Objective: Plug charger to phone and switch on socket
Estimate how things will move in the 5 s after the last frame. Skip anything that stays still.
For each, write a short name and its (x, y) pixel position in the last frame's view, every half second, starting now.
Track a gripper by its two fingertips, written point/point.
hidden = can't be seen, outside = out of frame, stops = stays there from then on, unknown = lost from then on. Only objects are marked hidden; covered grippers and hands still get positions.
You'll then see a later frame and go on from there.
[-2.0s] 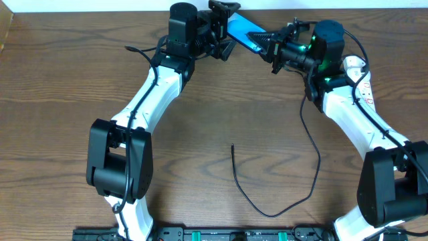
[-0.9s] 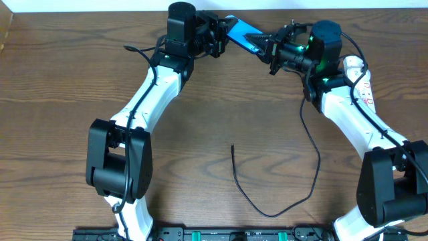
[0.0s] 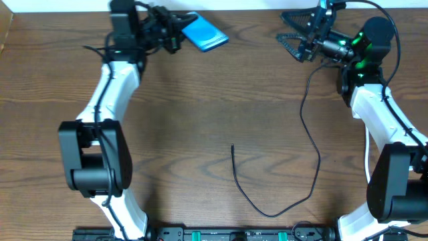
blue-screen Galaxy smartphone: (203, 31) (189, 50) (189, 56) (189, 56) (191, 57) (195, 58) (195, 58) (195, 58) (195, 58) (195, 56) (198, 52)
black charging cable: (296, 143) (296, 143) (296, 143) (296, 143) (296, 143) (296, 143) (296, 143) (296, 143) (296, 143) (296, 136) (294, 129)
robot's left gripper: (197, 19)/(197, 17) (196, 33)/(196, 32) (196, 35)/(196, 34) (197, 35)/(196, 34) (198, 35)/(198, 35) (203, 36)/(203, 35) (203, 36)/(203, 35) (203, 36)/(203, 35) (203, 36)/(203, 35) (203, 36)/(203, 35) (203, 30)/(203, 29)
robot's right gripper: (282, 18)/(276, 37) (259, 50)/(259, 69) (242, 112)/(267, 121) (238, 124)/(267, 127) (229, 130)/(257, 133) (219, 138)/(247, 139) (223, 148)/(243, 149) (227, 155)/(239, 155) (232, 155)/(232, 155) (235, 138)/(235, 138) (234, 113)/(234, 113)

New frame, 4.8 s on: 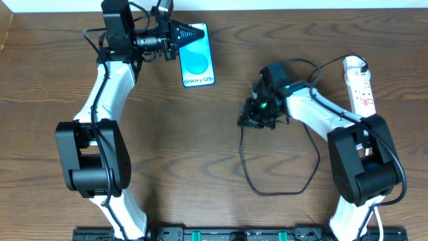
blue-screen Galaxy smartphone: (195, 55) (203, 49) (203, 41) (203, 36) (202, 29) (202, 29) (202, 25) (202, 22) (204, 23) (208, 25) (208, 25)
black charging cable: (296, 131) (292, 125) (288, 120) (287, 118) (287, 117) (287, 114) (286, 112) (284, 110) stops
robot's left gripper: (203, 33)/(203, 32) (205, 26)/(205, 26) (203, 19)/(203, 18) (201, 14)/(201, 13) (199, 4)/(199, 3) (201, 0)/outside outside outside outside outside outside
robot's right gripper: (238, 122)/(238, 122) (227, 105)/(227, 105) (222, 95)/(222, 95) (221, 91)/(221, 91) (222, 89)/(222, 89) (225, 82)/(225, 82) (225, 77)/(225, 77) (225, 72)/(225, 72) stops

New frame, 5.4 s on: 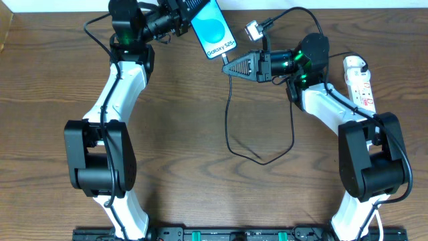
blue-screen Galaxy smartphone: (210, 24) (211, 27) (213, 29) (213, 31) (214, 33) (217, 37) (205, 37) (195, 38) (195, 38) (196, 47) (210, 76)
black charging cable: (284, 109) (284, 110) (284, 111) (283, 111) (282, 112) (282, 114) (276, 112) (272, 111) (272, 111) (272, 114) (277, 124)
robot's left gripper: outside outside (213, 1)/(214, 1) (215, 4)/(216, 3) (215, 4)/(216, 3) (225, 12)/(225, 12) (207, 11)/(207, 11) (200, 14)/(200, 13) (200, 14)/(200, 14) (201, 22)/(201, 22) (215, 60)/(215, 59)
robot's right gripper: (225, 70)/(225, 70) (225, 73)/(225, 73) (225, 74)/(225, 74) (225, 76)/(225, 76) (221, 75)/(221, 75) (220, 64)/(219, 63) (234, 54)/(232, 54) (242, 56)/(243, 66) (242, 73)/(252, 85) (251, 79)/(268, 91) (282, 55)/(309, 65)

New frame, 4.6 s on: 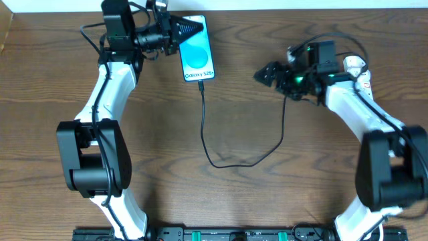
blue-screen Galaxy smartphone: (196, 48) (213, 81) (228, 97) (235, 104) (238, 108) (238, 110) (237, 110) (236, 111) (236, 113) (239, 114) (243, 114)
black charging cable: (272, 114) (279, 126) (288, 134) (292, 136) (295, 138) stops
robot's left gripper: (202, 27)/(202, 27) (218, 68)/(219, 68) (233, 82)/(234, 81) (241, 90)/(242, 90) (240, 92)/(241, 92) (239, 95)/(240, 95) (238, 97)/(239, 96) (236, 98)/(237, 98) (236, 100)/(238, 99) (232, 101)/(242, 97) (232, 101)/(245, 96)
robot's right gripper: (256, 75)/(275, 87) (284, 53)/(312, 62) (286, 54)/(314, 62) (286, 54)/(315, 62) (286, 54)/(315, 62) (289, 53)/(318, 62) (289, 54)/(318, 63) (289, 55)/(318, 64) (290, 56)/(320, 65) stops

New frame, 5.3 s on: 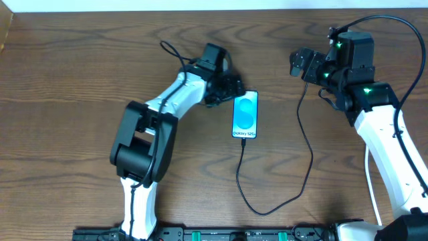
robot's left gripper: (222, 100)/(243, 92) (183, 78)/(210, 77) (177, 74)/(206, 73) stops
robot's right gripper: (292, 56)/(322, 66) (292, 57)/(322, 66) (290, 61)/(322, 67) (354, 38)/(393, 47) (370, 49)/(404, 59) (355, 65)/(385, 71) (349, 71)/(378, 75) (351, 67)/(379, 70) (344, 79)/(371, 82) stops

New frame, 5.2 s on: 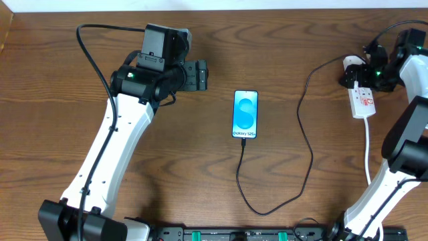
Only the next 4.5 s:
robot's right gripper: (341, 81)/(367, 84) (340, 81)/(366, 84) (340, 79)/(365, 83) (340, 80)/(365, 83) (340, 79)/(365, 83) (340, 80)/(365, 84) (339, 80)/(364, 85) (338, 81)/(363, 87) (343, 79)/(369, 85) (373, 62)/(408, 70)

